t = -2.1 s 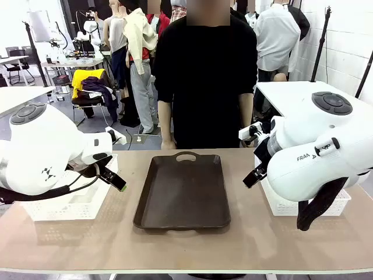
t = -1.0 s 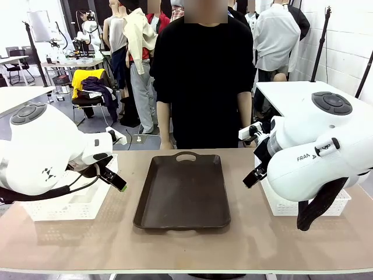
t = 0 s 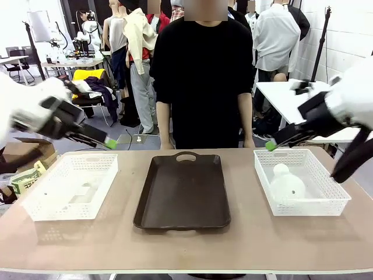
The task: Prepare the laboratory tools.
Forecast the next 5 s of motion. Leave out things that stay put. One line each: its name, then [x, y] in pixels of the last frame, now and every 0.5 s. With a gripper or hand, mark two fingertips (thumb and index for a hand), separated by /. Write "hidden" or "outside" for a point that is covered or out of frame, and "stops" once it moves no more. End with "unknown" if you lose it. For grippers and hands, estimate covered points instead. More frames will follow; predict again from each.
hand on the left: [173, 155]/[168, 163] [176, 155]/[171, 163] [177, 155]/[173, 163] [179, 155]/[174, 163] [180, 155]/[175, 163] [182, 154]/[177, 162] [184, 154]/[179, 162] [185, 154]/[180, 162] [183, 154]/[178, 162] [180, 155]/[176, 163] [178, 155]/[173, 163]
hand on the right: [243, 152]/[248, 160] [242, 152]/[247, 160] [242, 152]/[247, 160] [246, 152]/[251, 160] [248, 152]/[253, 160] [261, 140]/[269, 151] [274, 128]/[285, 142] [276, 127]/[288, 143] [274, 127]/[287, 143] [271, 126]/[284, 142] [268, 125]/[282, 141]
robot's left gripper: [113, 145]/[97, 143] [71, 136]/[67, 146] [54, 143]/[55, 159] [51, 142]/[59, 161] [56, 145]/[63, 163] stops
robot's right gripper: [289, 145]/[268, 147] [309, 150]/[297, 142] [310, 156]/[304, 144] [302, 165]/[304, 149] [301, 167]/[298, 146] [302, 166]/[299, 146] [302, 167]/[298, 146] [302, 167]/[298, 146] [302, 167]/[298, 146] [303, 164]/[298, 143] [304, 138]/[286, 124]

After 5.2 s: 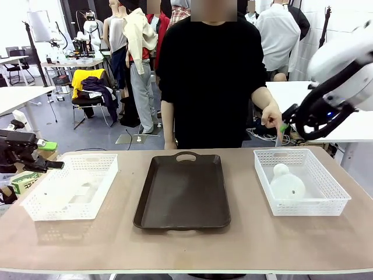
hand on the right: [266, 125]/[281, 141] [253, 122]/[261, 136] [246, 142]/[251, 150] [245, 147]/[250, 154] stops
robot's right gripper: [305, 141]/[282, 130] [312, 166]/[286, 159] [304, 166]/[278, 161] [295, 166]/[271, 162] [295, 173]/[270, 168] [294, 172]/[270, 168] [297, 174]/[273, 170] [296, 175]/[270, 173] [293, 176]/[273, 174] [290, 177]/[276, 176] [291, 177]/[277, 176]

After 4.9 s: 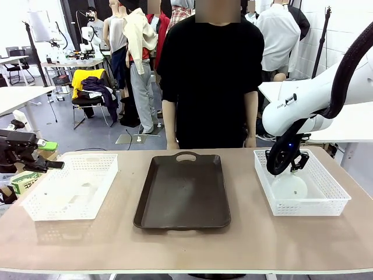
translucent white conical flask: [288, 184] [288, 184] [288, 184] [291, 183] [301, 178] [311, 172] [314, 164] [309, 161] [305, 163] [298, 161] [287, 156]
hand on the left: [179, 154]/[174, 162] [181, 152]/[176, 160] [184, 150]/[178, 158] [187, 146]/[180, 154] [190, 133]/[184, 141] [193, 121]/[188, 128] [193, 119]/[186, 124] [195, 133]/[183, 144] [197, 140]/[184, 156] [194, 137]/[181, 155] [188, 135]/[177, 153]
hand on the right: [245, 149]/[249, 157] [244, 149]/[249, 157] [244, 149]/[248, 157] [243, 149]/[248, 157] [245, 150]/[250, 157] [246, 150]/[251, 157] [251, 150]/[256, 157] [254, 151]/[258, 158] [254, 151]/[258, 159] [251, 151]/[256, 158] [247, 150]/[251, 158]
robot's right gripper: [291, 177]/[277, 176] [291, 177]/[277, 176] [291, 177]/[277, 176] [291, 177]/[277, 176] [295, 176]/[281, 174] [310, 164]/[295, 163] [307, 150]/[292, 150] [299, 146]/[283, 146] [295, 150]/[280, 151] [296, 149]/[280, 150] [275, 141]/[260, 144]

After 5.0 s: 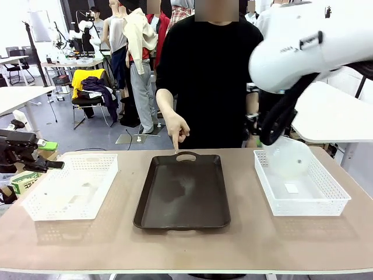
translucent white conical flask: [287, 156] [256, 161] [224, 165] [199, 169] stops
hand on the left: [188, 135]/[177, 153] [179, 133]/[163, 142] [169, 131]/[150, 132] [163, 131]/[138, 124] [169, 136]/[137, 127] [172, 138]/[136, 131] [173, 138]/[134, 134] [172, 137]/[142, 146] [171, 138]/[153, 151] [171, 139]/[163, 147] [172, 139]/[166, 147]
hand on the right: [247, 150]/[251, 158] [249, 150]/[254, 158] [252, 150]/[256, 158] [254, 150]/[258, 158] [255, 150]/[260, 158] [252, 150]/[257, 158] [247, 150]/[252, 158] [247, 150]/[252, 158] [250, 150]/[255, 158] [255, 150]/[260, 158] [255, 150]/[260, 158]
robot's right gripper: [275, 141]/[260, 144] [219, 137]/[206, 142] [193, 151]/[183, 157] [187, 160]/[177, 166] stops

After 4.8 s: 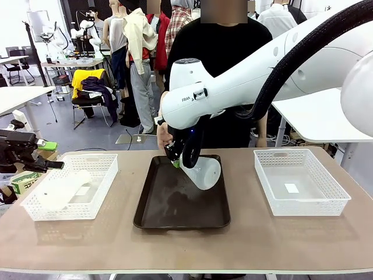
translucent white conical flask: [200, 170] [200, 170] [188, 160] [177, 153] [176, 148] [178, 151] [180, 156] stops
hand on the left: [173, 138]/[167, 145] [171, 141]/[163, 151] [169, 145]/[161, 154] [174, 152]/[168, 160] [173, 152]/[167, 161] [173, 153]/[168, 162] stops
hand on the right: [256, 150]/[261, 158] [254, 150]/[259, 158] [247, 150]/[251, 158] [243, 150]/[248, 158] stops
robot's right gripper: [187, 160]/[177, 165] [187, 160]/[177, 165] [174, 150]/[164, 155] [160, 139]/[154, 145] [160, 127]/[159, 134] [167, 128]/[167, 134] [170, 135]/[170, 141] [174, 136]/[174, 141] [175, 139]/[175, 144] [179, 137]/[180, 145] [179, 141]/[177, 149]

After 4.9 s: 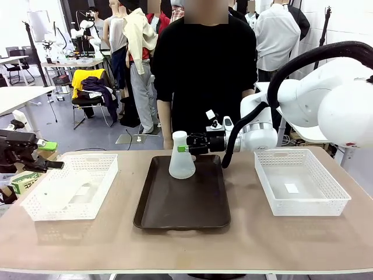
hand on the left: [175, 154]/[170, 162] [175, 154]/[170, 162] [175, 154]/[170, 162] [175, 154]/[170, 162] [175, 154]/[170, 162] [174, 154]/[169, 162] [168, 144]/[165, 152] [156, 133]/[154, 139] [138, 134]/[131, 142] [120, 136]/[107, 145] [110, 137]/[93, 147]
hand on the right: [242, 149]/[247, 157] [242, 149]/[247, 157] [242, 149]/[247, 157] [244, 149]/[248, 157] [244, 149]/[249, 157] [245, 149]/[250, 157] [246, 150]/[251, 157] [248, 150]/[253, 158] [250, 150]/[255, 158] [252, 151]/[256, 158] [253, 151]/[258, 159]
robot's right gripper: [179, 140]/[178, 148] [179, 141]/[177, 148] [179, 141]/[178, 149] [184, 130]/[181, 137] [219, 131]/[214, 138] [258, 129]/[248, 138] [273, 131]/[259, 138] stops

